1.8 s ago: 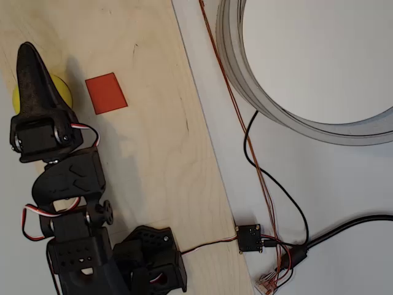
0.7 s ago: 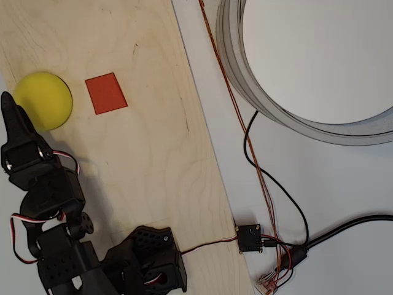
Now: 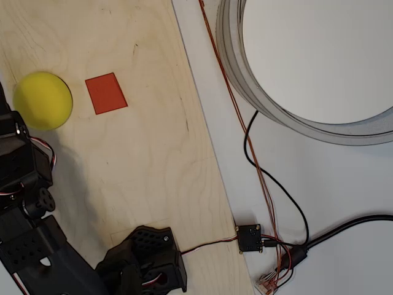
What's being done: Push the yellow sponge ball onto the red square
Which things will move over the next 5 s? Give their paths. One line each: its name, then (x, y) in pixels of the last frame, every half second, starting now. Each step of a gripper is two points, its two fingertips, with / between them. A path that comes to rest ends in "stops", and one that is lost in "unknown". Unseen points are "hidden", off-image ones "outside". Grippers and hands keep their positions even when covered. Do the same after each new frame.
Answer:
yellow sponge ball: (42, 101) (42, 101) (42, 101) (42, 101) (44, 102) (53, 105) (66, 103) (69, 99) stops
gripper: (1, 100)/outside outside outside outside (13, 72)/(9, 56) (25, 77)/(21, 62) (47, 66)/(43, 53) (62, 60)/(59, 47) (60, 58)/(56, 46) (25, 91)/(23, 77) (22, 92)/(20, 79)

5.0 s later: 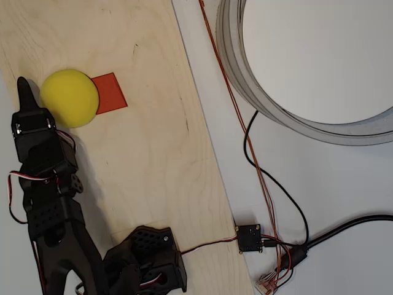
yellow sponge ball: (69, 98) (71, 98) (78, 96) (93, 92) (98, 91) (102, 90) stops
gripper: (22, 92)/(20, 78) (30, 96)/(28, 83) (41, 95)/(40, 82) (58, 90)/(57, 78) (63, 88)/(63, 76) (68, 86)/(68, 75) (67, 86)/(67, 75) (67, 74)/(67, 63) (85, 52)/(86, 41) (88, 49)/(89, 38) (90, 51)/(91, 40)

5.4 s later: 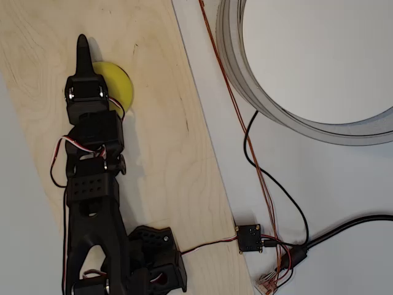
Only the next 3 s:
gripper: (82, 46)/(82, 35) (12, 35)/(3, 33) (18, 44)/outside (26, 47)/(26, 47) (14, 54)/outside (28, 53)/(25, 54) (16, 61)/(4, 68)

